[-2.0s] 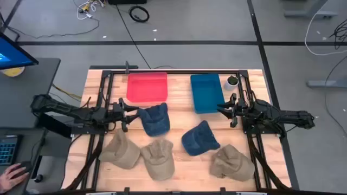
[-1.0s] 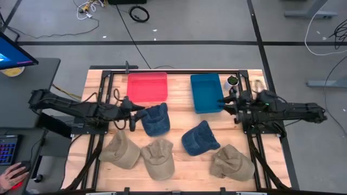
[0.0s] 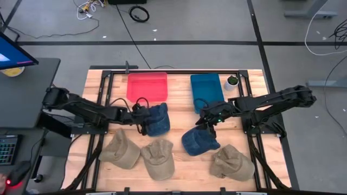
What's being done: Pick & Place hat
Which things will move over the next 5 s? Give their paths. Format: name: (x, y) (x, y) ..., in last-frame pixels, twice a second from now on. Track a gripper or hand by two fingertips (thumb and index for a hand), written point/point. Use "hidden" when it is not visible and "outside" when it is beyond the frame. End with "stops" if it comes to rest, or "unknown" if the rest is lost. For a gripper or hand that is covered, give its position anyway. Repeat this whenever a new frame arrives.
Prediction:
blue denim cap: (155, 119) (157, 119) (161, 113) (148, 90) (146, 81) (147, 83) (147, 84) (148, 86) (147, 87) (144, 89) (145, 90)
human hand: (1, 175)/(6, 177) (1, 176)/(5, 179) (0, 187)/(2, 189) (0, 180)/(4, 183) (0, 181)/(3, 183) (0, 184)/(2, 186) (0, 183)/(2, 186) (0, 181)/(3, 182) (0, 178)/(3, 180) stops
robot's left gripper: (151, 116)/(153, 122) (154, 120)/(155, 122) (158, 115)/(158, 115) (148, 86)/(148, 86) (148, 82)/(149, 82) (147, 86)/(148, 86) (147, 84)/(151, 84) (149, 89)/(150, 89) (150, 91)/(150, 91) (145, 89)/(148, 89) (156, 85)/(159, 89)
robot's right gripper: (196, 129)/(196, 125) (196, 129)/(195, 125) (196, 129)/(195, 125) (196, 129)/(195, 125) (196, 129)/(195, 125) (196, 129)/(195, 125) (196, 129)/(196, 125) (196, 129)/(196, 125) (196, 129)/(196, 125) (199, 135)/(198, 131) (205, 145)/(207, 139)

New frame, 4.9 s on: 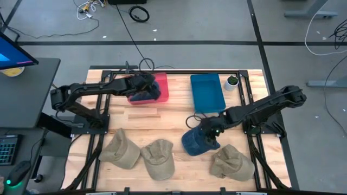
blue denim cap: (200, 139) (196, 138) (191, 135) (183, 128) (182, 125) (182, 123) (182, 118) (162, 103) (145, 84) stops
robot's left gripper: (154, 83)/(157, 87) (160, 92)/(162, 97) (166, 114)/(165, 118) (174, 119)/(173, 127) (176, 122)/(173, 131) (172, 127)/(172, 128) (172, 124)/(172, 125) (162, 112)/(162, 113) (148, 91)/(149, 91) (149, 89)/(149, 89) (147, 92)/(150, 93)
robot's right gripper: (204, 142)/(206, 136) (203, 147)/(204, 142) (198, 141)/(198, 140) (189, 126)/(189, 125) (188, 123)/(188, 123) (188, 119)/(188, 119) (189, 120)/(186, 116) (189, 118)/(189, 110) (190, 129)/(191, 120) stops

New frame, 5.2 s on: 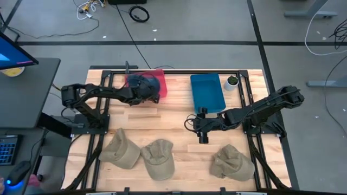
khaki cap: (158, 159) (158, 159) (158, 159) (158, 159) (158, 159) (159, 159) (160, 159) (166, 152) (178, 135) (177, 127) (185, 114)
robot's left gripper: (148, 92)/(152, 93) (146, 90)/(151, 93) (147, 102)/(150, 107) (151, 133)/(151, 140) (156, 148)/(156, 154) (154, 159)/(153, 165) (153, 157)/(153, 164) (161, 155)/(161, 155) (174, 135)/(174, 135) (176, 125)/(175, 126) (176, 114)/(175, 117)
robot's right gripper: (191, 131)/(191, 122) (192, 131)/(192, 122) (190, 136)/(190, 127) (190, 143)/(189, 134) (190, 144)/(189, 135) (190, 144)/(189, 135) (190, 144)/(189, 135) (185, 147)/(182, 137) (181, 140)/(178, 131) (183, 132)/(182, 127) (183, 126)/(183, 126)

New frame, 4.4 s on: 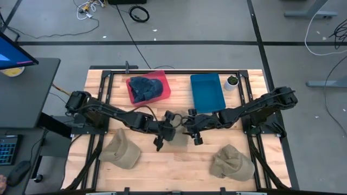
khaki cap: (176, 129) (184, 117) (192, 104) (201, 96) (205, 92) (203, 93) stops
robot's left gripper: (175, 129)/(175, 130) (176, 115)/(176, 117) (170, 100)/(170, 107) (154, 93)/(154, 100) (148, 88)/(149, 94) (145, 93)/(147, 99) (135, 104)/(137, 109) (130, 133)/(134, 138) (120, 145)/(124, 149) (120, 145)/(124, 149) (125, 146)/(129, 150)
robot's right gripper: (183, 133)/(182, 126) (183, 126)/(183, 126) (194, 114)/(194, 114) (209, 93)/(209, 93) (211, 96)/(211, 96) (207, 95)/(206, 92) (208, 101)/(208, 95) (196, 121)/(195, 114) (190, 133)/(188, 127) (181, 139)/(179, 132) (181, 141)/(178, 135)

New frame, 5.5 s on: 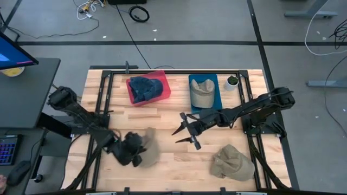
khaki cap: (144, 148) (164, 135) (163, 133) (165, 130) (177, 120) (197, 99) (204, 93) stops
robot's left gripper: (145, 149)/(145, 150) (163, 137)/(163, 137) (164, 136)/(164, 136) (165, 131)/(165, 133) (164, 119)/(166, 125) (163, 117)/(165, 122) stops
robot's right gripper: (175, 142)/(172, 135) (168, 140)/(165, 128) (170, 136)/(167, 129) (171, 134)/(171, 134) (184, 126)/(184, 126) (212, 97)/(212, 97) (208, 96)/(208, 96) (207, 98)/(206, 96) (208, 93)/(207, 89) (203, 92)/(204, 88) (206, 92)/(206, 92)

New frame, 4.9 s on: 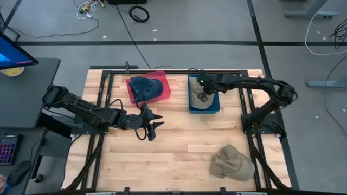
khaki cap: (232, 164) (232, 164) (232, 164) (232, 164) (232, 163) (232, 163) (233, 161) (230, 158) (226, 155) (215, 118) (208, 84)
robot's right gripper: (206, 89)/(206, 89) (203, 93)/(203, 93) (210, 92)/(210, 92) (220, 129)/(220, 127) (233, 159)/(230, 152) (231, 174)/(227, 165) (231, 169)/(227, 159) (235, 169)/(231, 160) (228, 165)/(228, 164) (204, 137)/(204, 136) (204, 89)/(204, 89)

